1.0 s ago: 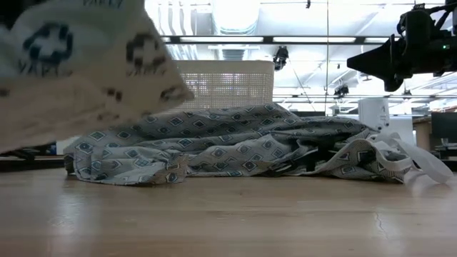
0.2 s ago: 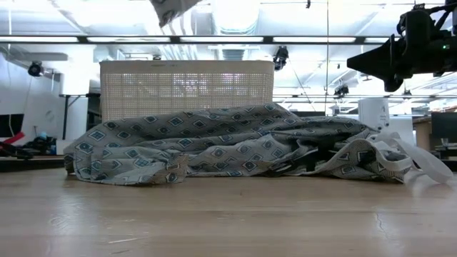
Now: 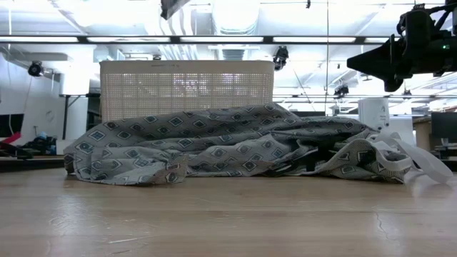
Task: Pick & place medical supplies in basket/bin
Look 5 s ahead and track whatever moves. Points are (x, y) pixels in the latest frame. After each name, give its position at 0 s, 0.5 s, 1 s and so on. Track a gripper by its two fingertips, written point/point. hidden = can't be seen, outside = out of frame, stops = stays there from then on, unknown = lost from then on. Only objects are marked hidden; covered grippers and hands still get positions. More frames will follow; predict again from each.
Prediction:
robot's left gripper: outside (191, 41)/(191, 41) (188, 87)/(188, 87) (191, 87)/(191, 89) (214, 21)/(214, 13) outside (115, 34)/(113, 32) (111, 52)/(110, 51) stops
robot's right gripper: (346, 63)/(346, 65) (346, 64)/(346, 65) (346, 64)/(346, 66) (346, 64)/(346, 66) (346, 66)/(346, 68) (346, 66)/(346, 67) (346, 62)/(346, 63) (350, 64)/(349, 65) (364, 59)/(362, 60) stops

